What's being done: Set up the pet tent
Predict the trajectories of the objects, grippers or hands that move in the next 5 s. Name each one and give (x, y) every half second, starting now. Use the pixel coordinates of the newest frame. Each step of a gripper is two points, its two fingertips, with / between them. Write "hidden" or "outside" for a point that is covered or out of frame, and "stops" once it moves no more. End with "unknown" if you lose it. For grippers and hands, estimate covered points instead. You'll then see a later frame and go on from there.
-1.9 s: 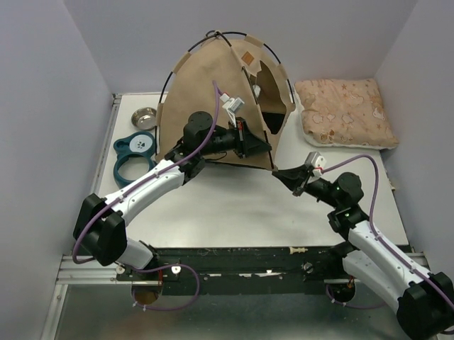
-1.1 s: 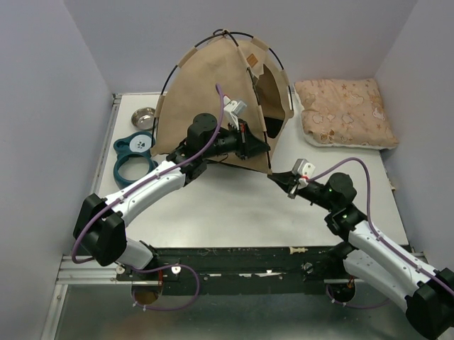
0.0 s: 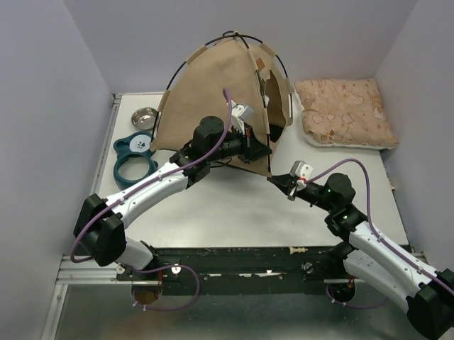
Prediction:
tan pet tent: (224, 105) (224, 106) (226, 106) (225, 107) (226, 106) (222, 101) (222, 99) (233, 97) (239, 96) (240, 95) (241, 93)
robot's left gripper: (271, 149)/(271, 149) (268, 152)/(268, 152) (271, 152)/(271, 152) (267, 153)/(267, 153) (270, 151)/(270, 151) (263, 156)/(263, 156) (260, 158)/(260, 158) (265, 155)/(265, 155) (267, 152)/(267, 152) (267, 151)/(267, 151) (268, 141)/(268, 141)
robot's right gripper: (268, 177)/(268, 177) (267, 179)/(267, 179) (266, 180)/(266, 180) (267, 182)/(267, 182) (268, 181)/(268, 181) (267, 182)/(267, 181) (267, 179)/(270, 174) (262, 181)/(269, 170) (260, 175)/(267, 165) (259, 167)/(261, 163) (262, 164)/(262, 164)

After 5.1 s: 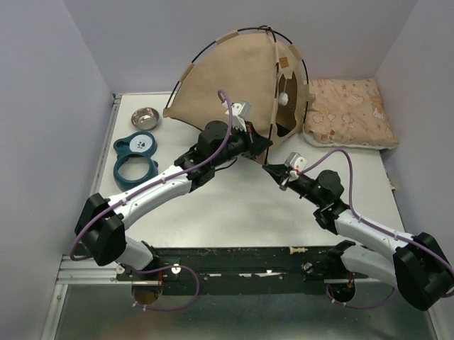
tan pet tent: (242, 92) (243, 92) (243, 93) (243, 93) (241, 96) (238, 98) (240, 99) (238, 103) (231, 121) (227, 137) (227, 134)
robot's left gripper: (270, 140)/(270, 140) (276, 138)/(276, 138) (276, 139)/(276, 139) (274, 141)/(274, 141) (272, 143)/(272, 143) (268, 145)/(268, 145) (273, 149)/(273, 149) (267, 156)/(267, 156) (250, 183)/(250, 183) (215, 200)/(215, 200) (208, 187)/(208, 187)
robot's right gripper: (263, 165)/(263, 165) (265, 167)/(265, 167) (266, 169)/(266, 169) (266, 171)/(266, 171) (266, 172)/(266, 172) (266, 173)/(266, 173) (265, 175)/(265, 175) (264, 177)/(264, 177) (266, 179)/(278, 160) (288, 131)/(305, 114) (281, 130)/(285, 125)

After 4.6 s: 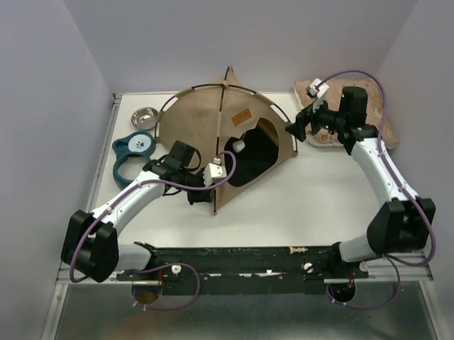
tan pet tent: (226, 140) (227, 133) (228, 126) (229, 120) (229, 114) (228, 111) (223, 114) stops
peach and white cushion: (345, 113) (345, 113) (345, 113) (345, 113) (345, 113) (339, 121) (324, 142) (298, 179) (278, 193) (277, 173) (278, 174)
robot's left gripper: (213, 200)/(213, 200) (206, 183)/(206, 184) (196, 177)/(201, 185) (192, 145)/(196, 147) (173, 118)/(192, 131) (177, 126)/(194, 140) (177, 128)/(194, 142) (175, 128)/(193, 144) (178, 137)/(195, 149) (194, 169)/(209, 178) (223, 189)/(235, 197)
robot's right gripper: (286, 129)/(300, 113) (283, 128)/(284, 127) (279, 132)/(287, 123) (279, 131)/(287, 124) (330, 121)/(348, 107) (325, 148)/(335, 135) (357, 129)/(357, 129) (321, 192)/(321, 192) (304, 152)/(306, 150) (343, 160)/(357, 158) (328, 186)/(338, 188)

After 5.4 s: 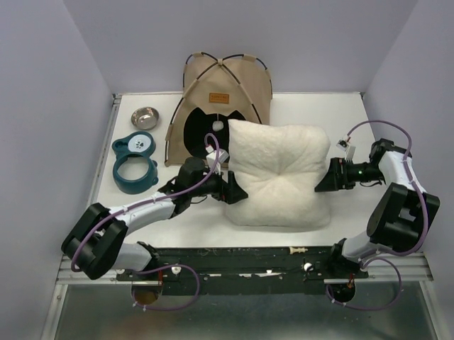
peach and white cushion: (279, 175) (272, 176) (251, 179) (228, 189) (215, 180) (209, 159) (214, 149) (222, 146) (226, 150) (223, 148) (224, 129)
robot's left gripper: (234, 187)/(248, 194) (234, 184)/(246, 191) (242, 169)/(242, 169) (214, 187)/(214, 187) (191, 168)/(191, 168) (197, 162)/(197, 162) (202, 133)/(202, 133) (185, 132)/(201, 139) (200, 159)/(210, 181) (222, 160)/(225, 174) (226, 126)/(226, 126)
robot's right gripper: (316, 189)/(326, 188) (316, 188)/(324, 185) (283, 193)/(283, 193) (235, 206)/(235, 206) (196, 183)/(196, 183) (216, 148)/(217, 148) (231, 144)/(234, 143) (233, 143)/(248, 135) (255, 141)/(270, 130) (266, 134)/(281, 129) (263, 126)/(272, 123)

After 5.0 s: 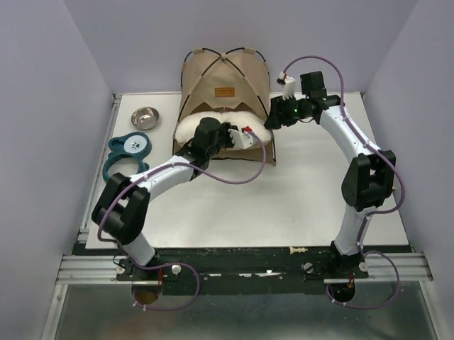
tan pet tent: (224, 107) (224, 105) (226, 107) (245, 113) (274, 123) (304, 132) (304, 127) (315, 138) (329, 124) (326, 130) (326, 132)
peach and white cushion: (223, 130) (226, 120) (228, 125) (245, 136) (272, 144) (300, 152) (298, 147) (298, 154) (315, 140) (310, 145) (308, 147)
robot's left gripper: (226, 125)/(226, 125) (231, 121)/(231, 121) (230, 124)/(230, 124) (221, 106)/(230, 131) (204, 138)/(218, 155) (261, 113)/(273, 125) (187, 112)/(202, 123) (233, 143)/(241, 152) (262, 122)/(272, 133) (176, 114)/(192, 128) (136, 112)/(151, 125)
robot's right gripper: (263, 128)/(273, 124) (267, 123)/(267, 123) (271, 124)/(271, 124) (278, 133)/(278, 133) (334, 146)/(334, 146) (355, 161)/(355, 161) (348, 156)/(348, 156) (348, 171)/(348, 171) (361, 147)/(367, 148) (344, 137)/(373, 134) (300, 164)/(317, 146)

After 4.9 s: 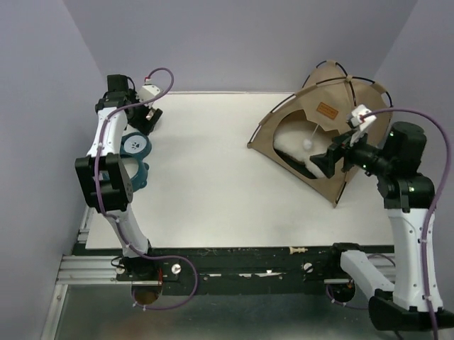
steel bowl: (145, 118) (145, 118) hidden hidden (127, 169) (125, 169) (124, 167) (124, 167) (124, 166) (122, 166) hidden
robot's left gripper: (136, 116)/(152, 128) (146, 107)/(157, 121) (155, 121)/(155, 122) (140, 112)/(140, 112) (133, 177)/(133, 177) (130, 168)/(137, 174) (125, 162)/(129, 166) (126, 168)/(129, 170) (118, 164)/(127, 169) (98, 110)/(122, 120) (142, 157)/(165, 163)
robot's right gripper: (310, 157)/(331, 139) (296, 169)/(311, 151) (296, 167)/(311, 151) (297, 168)/(313, 149) (297, 174)/(311, 154) (296, 175)/(311, 156) (296, 177)/(310, 159) (295, 179)/(309, 160) (295, 179)/(310, 160) (298, 174)/(313, 154) (300, 192)/(317, 174)

